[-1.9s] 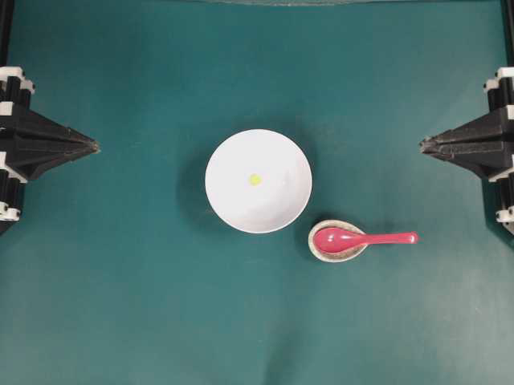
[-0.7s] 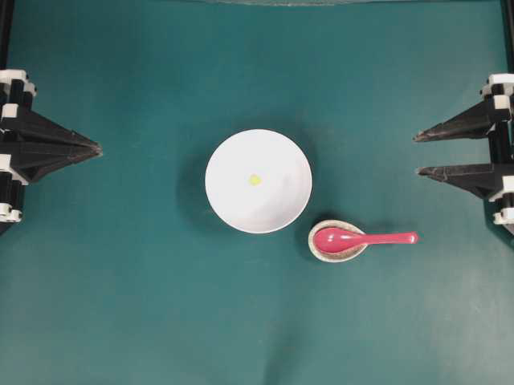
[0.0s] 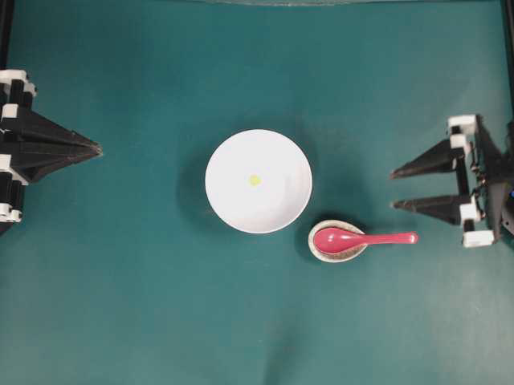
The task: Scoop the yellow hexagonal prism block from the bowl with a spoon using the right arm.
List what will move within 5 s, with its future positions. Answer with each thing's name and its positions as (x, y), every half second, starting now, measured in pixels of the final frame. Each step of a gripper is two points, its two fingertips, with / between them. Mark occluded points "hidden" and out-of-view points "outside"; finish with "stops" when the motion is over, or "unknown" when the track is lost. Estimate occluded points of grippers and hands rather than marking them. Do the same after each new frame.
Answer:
robot's right gripper: (402, 214)/(396, 164) (395, 241)/(388, 194) (392, 257)/(386, 212) (380, 264)/(375, 220) (380, 262)/(376, 219) (381, 262)/(377, 219) (382, 258)/(378, 219) (382, 257)/(378, 219) (382, 256)/(378, 220) (382, 252)/(379, 224) (389, 257)/(384, 226)

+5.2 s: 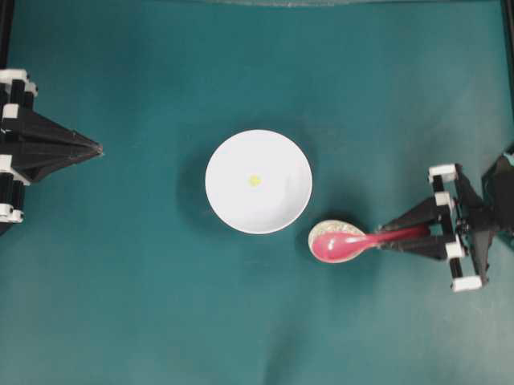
red spoon: (367, 242) (363, 198) (345, 181) (322, 183) (318, 178) (313, 175) (304, 178) (299, 180) (293, 178) (285, 176) (282, 175)
robot's right gripper: (390, 255)/(385, 223) (389, 209)/(386, 176) (369, 189)/(369, 159) (342, 191)/(342, 161) (342, 192)/(342, 162) (332, 182)/(333, 153) (313, 186)/(314, 158) (311, 188)/(312, 161) (301, 184)/(302, 157) (295, 184)/(299, 159) (291, 182)/(296, 156)

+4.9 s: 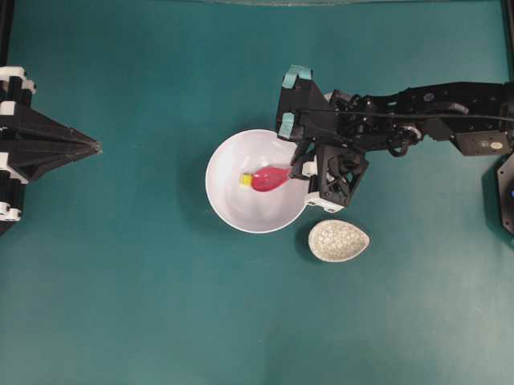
red spoon: (283, 176) (280, 175) (272, 172) (267, 171) (265, 170) (263, 172) (260, 176) (260, 179) (263, 181) (272, 176) (281, 169)
yellow hexagonal block: (246, 180) (243, 180) (235, 179) (230, 176) (229, 175) (232, 176) (241, 176) (238, 182) (241, 185) (245, 179) (249, 173)
robot's right gripper: (292, 182)/(296, 156) (289, 181)/(293, 156) (282, 180)/(287, 154) (276, 178)/(281, 152) (273, 177)/(278, 151) (274, 179)/(279, 154) (274, 184)/(279, 158) (274, 185)/(279, 160) (279, 191)/(283, 165) (283, 188)/(287, 161) (301, 176)/(303, 146)

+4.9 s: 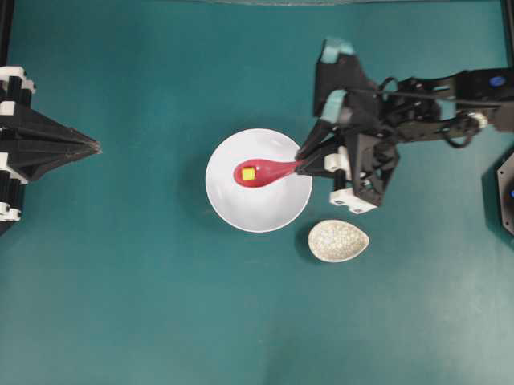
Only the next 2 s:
robot's right gripper: (297, 180)/(299, 150) (307, 176)/(309, 145) stops

